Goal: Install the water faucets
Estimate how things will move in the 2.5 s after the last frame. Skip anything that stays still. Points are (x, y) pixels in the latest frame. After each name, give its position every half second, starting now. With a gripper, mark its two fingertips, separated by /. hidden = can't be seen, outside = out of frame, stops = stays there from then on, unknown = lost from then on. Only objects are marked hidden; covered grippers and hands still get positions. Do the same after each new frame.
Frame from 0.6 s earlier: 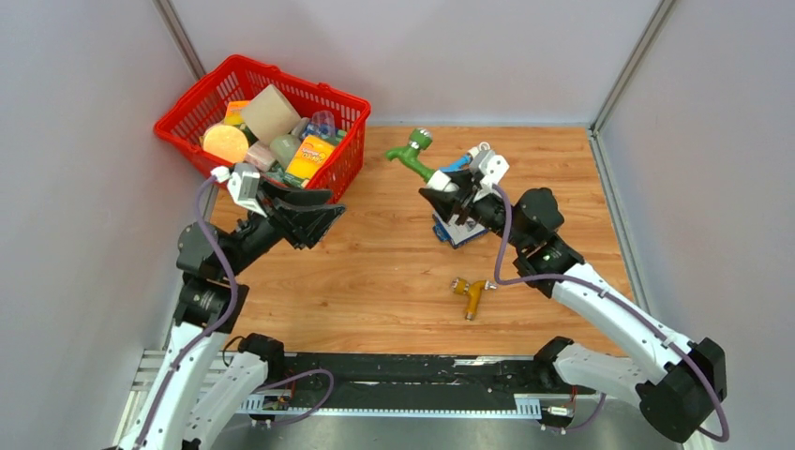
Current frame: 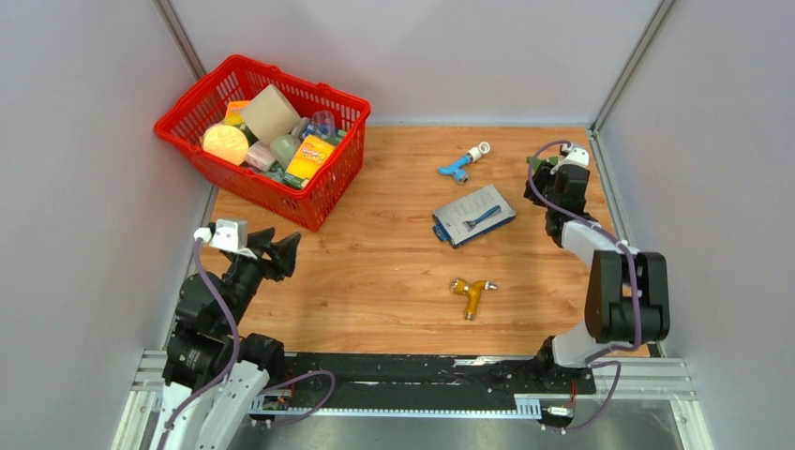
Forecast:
robot's left gripper: (275, 227)/(299, 232) (256, 236)/(295, 238) (249, 237)/(289, 238) (239, 238)/(279, 237) (222, 235)/(263, 227) (232, 244)/(269, 233)
robot's right gripper: (527, 182)/(539, 185) (527, 176)/(539, 180) (546, 173)/(574, 188) (568, 160)/(602, 175) (580, 201)/(625, 214) (602, 217)/(646, 235)

